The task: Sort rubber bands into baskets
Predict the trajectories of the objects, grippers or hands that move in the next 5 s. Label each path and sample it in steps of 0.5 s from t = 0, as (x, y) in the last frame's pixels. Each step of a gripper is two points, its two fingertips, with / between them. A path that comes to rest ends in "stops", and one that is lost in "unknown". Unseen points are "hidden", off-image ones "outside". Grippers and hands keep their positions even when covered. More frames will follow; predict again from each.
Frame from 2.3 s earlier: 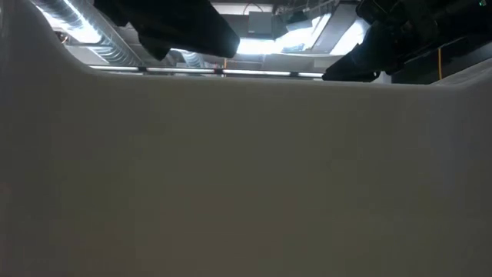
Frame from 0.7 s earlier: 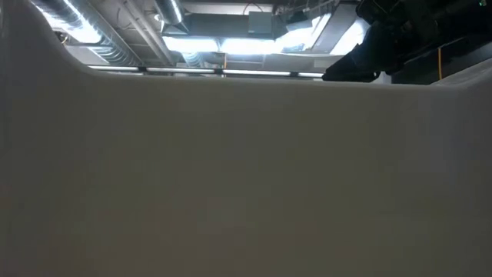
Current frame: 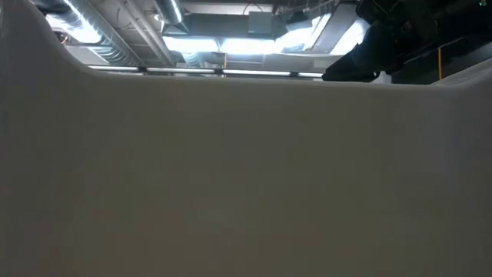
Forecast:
robot's left gripper: outside outside outside outside (66, 118)/(66, 118) (174, 94)/(174, 94) (218, 105)/(219, 105) (226, 123)/(227, 124) (227, 98)/(228, 99) (236, 65)/(238, 62) (222, 36)/(221, 30)

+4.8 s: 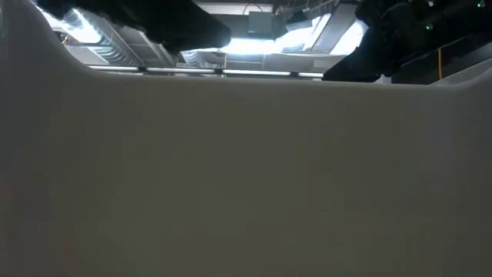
dark rubber band: hidden hidden hidden hidden hidden hidden hidden hidden hidden (302, 82) (286, 77)
robot's left gripper: (227, 41)/(228, 35) (221, 36)/(220, 30) (221, 39)/(220, 32) (220, 42)/(220, 35) (220, 42)/(220, 35) (219, 45)/(219, 39) stops
robot's right gripper: (321, 69)/(319, 74) (320, 77)/(326, 78) (330, 111)/(338, 111) (355, 138)/(363, 138) (367, 165)/(375, 164) (362, 168)/(370, 167) (362, 176)/(367, 175) (354, 153)/(355, 152) (321, 100)/(322, 100) (292, 61)/(292, 62) (270, 35)/(270, 36)

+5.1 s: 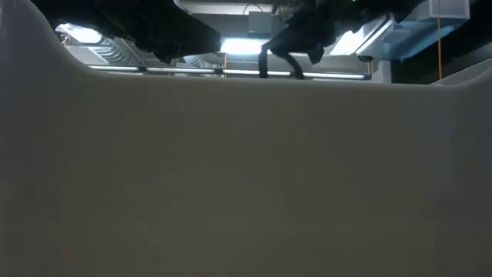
robot's right gripper: (266, 40)/(266, 41) (255, 81)/(255, 82) (254, 91)/(255, 92) (254, 81)/(257, 91) (305, 67)/(306, 74) (330, 107)/(331, 108) (338, 156)/(339, 153) (343, 172)/(344, 169) (344, 174)/(344, 173) (327, 133)/(327, 133) (323, 85)/(323, 85)

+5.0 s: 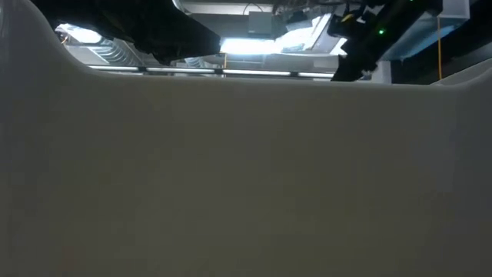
dark rubber band: hidden hidden hidden hidden (309, 86) (305, 71) (306, 70) (307, 70) (308, 71) (310, 72) (315, 77)
robot's left gripper: (218, 48)/(218, 42) (218, 48)/(218, 42) (218, 48)/(218, 42) (219, 48)/(218, 41) (225, 72)/(227, 66) (262, 99)/(269, 97) (279, 111)/(286, 112) (288, 119)/(295, 121) (295, 116)/(301, 116) (295, 123)/(296, 123) (288, 83)/(289, 83)
robot's right gripper: (323, 85)/(323, 85) (324, 83)/(324, 83) (327, 82)/(327, 82) (314, 72)/(314, 73) (303, 57)/(303, 57) (299, 39)/(300, 39) (301, 37)/(301, 38) (300, 35)/(300, 35) (299, 31)/(299, 32) (298, 30)/(298, 31) (309, 48)/(309, 49)

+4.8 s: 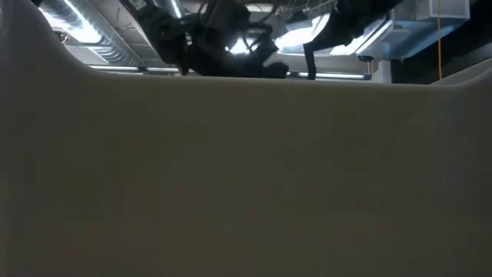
dark rubber band: (311, 72) (322, 83) (332, 95) (343, 85) (349, 80) (347, 80) (337, 74) (321, 64) (300, 62) hidden hidden
robot's left gripper: (291, 105)/(291, 105) (282, 72)/(282, 72) (280, 84)/(280, 84) (302, 112)/(302, 112) (319, 127)/(321, 127) (308, 127)/(316, 126) (281, 61)/(288, 58) (237, 44)/(240, 37) (221, 25)/(223, 16) (199, 24)/(198, 15) (198, 24)/(197, 14)
robot's right gripper: (305, 43)/(305, 43) (316, 58)/(316, 58) (328, 69)/(328, 69) (336, 59)/(336, 59) (340, 54)/(341, 54) (340, 54)/(340, 54) (336, 52)/(336, 52) (316, 27)/(316, 28) (280, 27)/(280, 28) (260, 60)/(260, 61) (253, 103)/(255, 109)

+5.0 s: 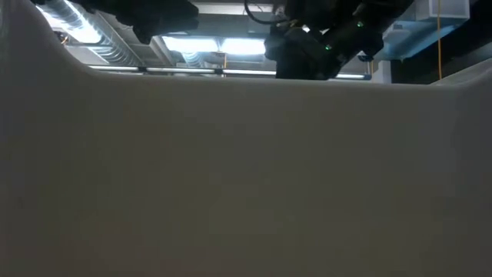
teal rubber band: hidden hidden hidden hidden hidden hidden hidden hidden hidden (321, 72) (300, 72)
robot's right gripper: (253, 103)/(255, 109) (261, 74)/(264, 89) (333, 34)/(333, 49) (406, 92)/(406, 98) (445, 155)/(451, 156) (451, 179)/(460, 179) (448, 178)/(448, 178) (414, 131)/(414, 131) (362, 72)/(362, 72) (307, 40)/(307, 41) (279, 45)/(279, 45)

